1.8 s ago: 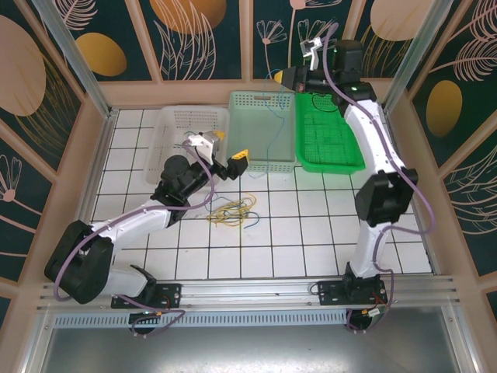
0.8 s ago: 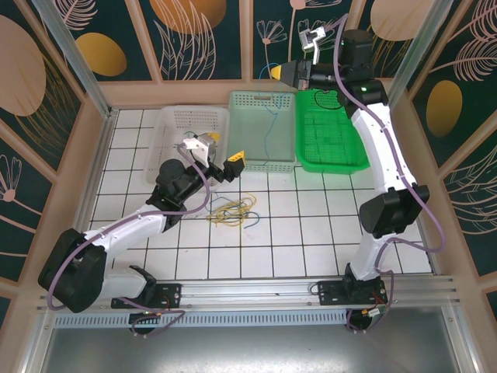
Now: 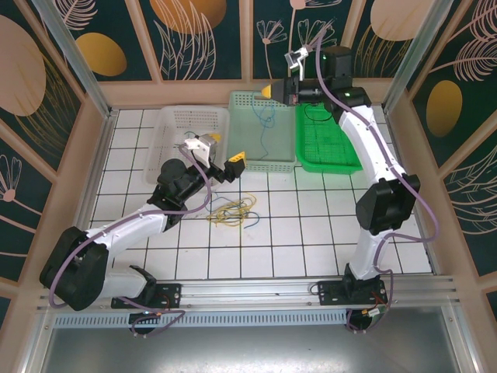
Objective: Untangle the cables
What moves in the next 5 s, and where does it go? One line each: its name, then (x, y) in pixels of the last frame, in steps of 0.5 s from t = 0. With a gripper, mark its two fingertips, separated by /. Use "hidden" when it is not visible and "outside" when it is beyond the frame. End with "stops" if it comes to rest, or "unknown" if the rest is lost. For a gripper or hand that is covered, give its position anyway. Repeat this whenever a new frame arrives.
blue cable: (265, 122) (269, 94) (268, 113) (272, 137) (272, 142) (274, 144) stops
blue cable: (223, 207) (223, 207) (223, 207) (223, 207) (223, 207) (223, 207) (223, 207) (223, 207) (223, 207) (227, 201) (243, 201)
short blue cable: (245, 217) (245, 217) (245, 217) (245, 217) (245, 217) (245, 217) (245, 217) (245, 217) (245, 217) (246, 211) (255, 207)
yellow cable: (233, 211) (233, 211) (233, 211) (233, 211) (233, 211) (233, 211) (233, 211) (233, 211) (233, 211) (236, 207) (251, 204)
robot's left gripper: (221, 137)/(243, 152) (220, 138)/(243, 153) (218, 137)/(241, 153) (216, 139)/(240, 154) (214, 140)/(239, 153) (195, 145)/(222, 149) (185, 172)/(211, 171) (188, 180)/(213, 178) (188, 179)/(212, 177) (195, 180)/(218, 181) (236, 184)/(251, 188)
robot's right gripper: (263, 93)/(263, 93) (267, 64)/(267, 64) (265, 92)/(266, 92) (264, 133)/(268, 137) (255, 118)/(267, 124) (263, 115)/(278, 116) (257, 197)/(265, 194) (249, 199)/(256, 196) (247, 202)/(251, 200) (254, 193)/(254, 193) (269, 193)/(269, 193)

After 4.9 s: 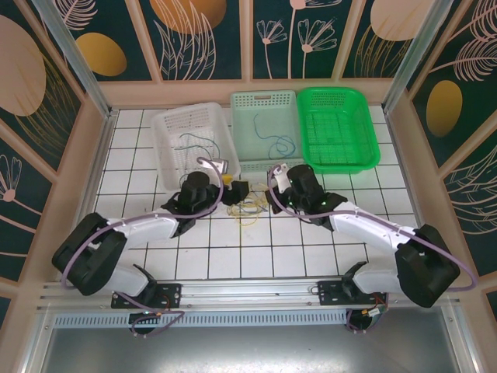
blue cable: (241, 201) (248, 200) (252, 199) (253, 202) (256, 204) (260, 204) (263, 203) (263, 204) (258, 212) (258, 215) (265, 206)
short blue cable: (253, 207) (260, 207) (266, 208) (264, 212) (267, 214) (272, 212) (275, 204) (276, 200) (273, 205) (275, 205) (281, 194)
yellow cable: (250, 204) (256, 203) (260, 202) (261, 203) (264, 203) (267, 201) (272, 199) (278, 199) (283, 203) stops
robot's left gripper: (232, 178)/(248, 182) (213, 179)/(234, 182) (197, 178)/(218, 180) (237, 195)/(250, 207) (245, 186)/(258, 198) (255, 191)/(262, 199) (257, 193)/(257, 194) (252, 194)/(252, 194) (245, 195)/(245, 195) (244, 199)/(244, 199) (238, 195)/(250, 204)
robot's right gripper: (267, 192)/(267, 192) (272, 194)/(272, 194) (281, 189)/(281, 189) (280, 188)/(280, 188) (282, 190)/(282, 190) (284, 189)/(284, 189) (302, 181)/(302, 181) (322, 183)/(322, 183) (346, 192)/(346, 192) (339, 196)/(339, 196) (331, 204)/(331, 204)

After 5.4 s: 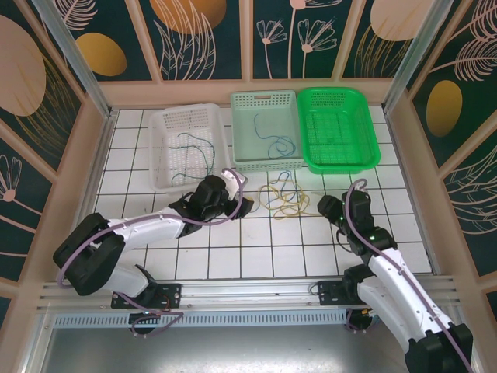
blue cable: (271, 199) (271, 199) (271, 199) (268, 190) (251, 177) (221, 173) (238, 135) (271, 90) (257, 103) (255, 113) (255, 129)
yellow cable: (287, 201) (287, 201) (286, 202) (287, 198) (289, 191) stops
robot's left gripper: (237, 189)/(251, 200) (231, 196)/(248, 202) (239, 197)/(241, 198) (240, 172)/(240, 172) (229, 130)/(229, 130) (213, 83)/(214, 83) (224, 50)/(225, 50) outside (254, 26)/(255, 26) (254, 43)/(254, 43) (249, 93)/(266, 99)
robot's right gripper: (325, 201)/(337, 209) (317, 193)/(331, 200) (302, 194)/(318, 200) (306, 198)/(313, 202) stops

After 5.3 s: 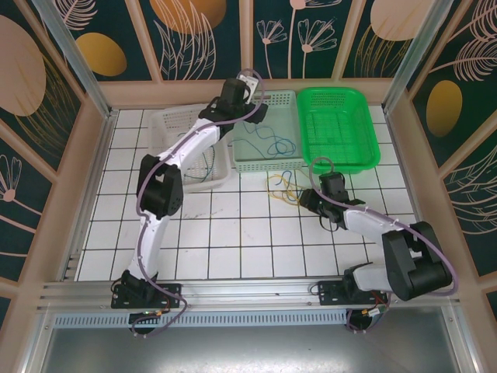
blue cable: (255, 138) (254, 138) (253, 138) (253, 141) (253, 143) (253, 143) (252, 144) (252, 141) (256, 139) (257, 150) (257, 151)
robot's left gripper: (236, 96)/(260, 106) (219, 105)/(244, 114) (180, 123)/(207, 120) (174, 150)/(199, 146) (171, 152)/(197, 147) (172, 155)/(197, 150) (172, 156)/(197, 151) (171, 157)/(197, 152) (170, 157)/(196, 152) (175, 159)/(200, 155) (198, 160)/(224, 164)
robot's right gripper: (304, 198)/(314, 203) (296, 172)/(310, 174) (262, 145)/(273, 139) (245, 153)/(254, 143) (240, 150)/(246, 143) (259, 136)/(259, 136) (235, 153)/(243, 143) (239, 140)/(240, 140) (262, 129)/(263, 128) (252, 153)/(268, 142) (287, 155)/(302, 153)

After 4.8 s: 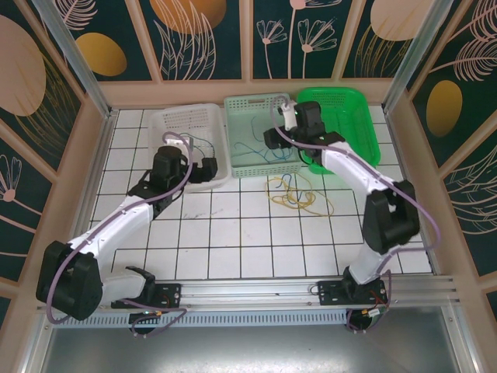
short blue cable: (289, 187) (289, 187) (288, 187) (284, 192) (287, 218) (283, 218) (283, 218) (283, 218) (283, 218) (283, 218) (275, 216)
yellow cable: (296, 196) (296, 196) (295, 196) (286, 195) (279, 198) (280, 190) (280, 190) (280, 191) (284, 189) (290, 185) (289, 185)
robot's left gripper: (186, 160)/(212, 160) (208, 164)/(233, 170) (209, 164)/(234, 170) (210, 163)/(235, 168) (224, 157)/(246, 164) (239, 159)/(257, 168) (241, 174)/(255, 181) (265, 194)/(279, 204) (274, 191)/(274, 191) (262, 197)/(263, 197) (246, 201)/(247, 201)
robot's right gripper: (268, 135)/(287, 129) (305, 175)/(319, 175) (305, 182)/(317, 183) (297, 179)/(298, 179) (294, 172)/(294, 172) (297, 160)/(297, 160) (298, 157)/(299, 157) (299, 157)/(299, 156) (299, 155)/(299, 155) (336, 143)/(336, 143) (344, 144)/(344, 144)

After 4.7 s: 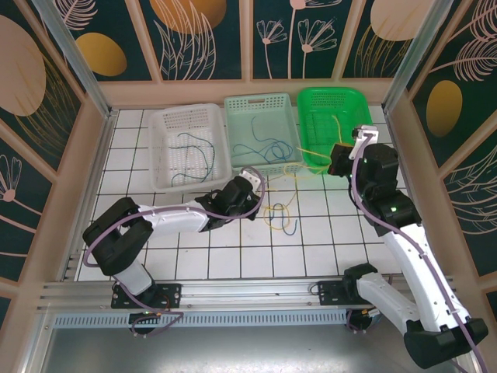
short blue cable: (283, 218) (270, 214) stops
yellow cable: (292, 184) (287, 186) (278, 193) (274, 197) (273, 199) (273, 199) (273, 199) (273, 199) (273, 199) (271, 197) (271, 190)
robot's left gripper: (258, 198)/(258, 198) (246, 201)/(247, 201) (238, 188)/(257, 199) (235, 176)/(255, 196) (268, 163)/(278, 186) (286, 182)/(290, 202) (280, 177)/(286, 194) (276, 158)/(285, 175) (283, 167)/(288, 178) (286, 167)/(286, 168) (281, 152)/(281, 153)
robot's right gripper: (338, 145)/(338, 145) (340, 147)/(340, 147) (318, 158)/(318, 158) (308, 162)/(308, 162) (304, 164)/(304, 164) (303, 164)/(304, 164) (304, 163)/(304, 163) (303, 164)/(303, 163) (302, 163)/(302, 163) (299, 159)/(322, 153) (310, 162)/(322, 162)

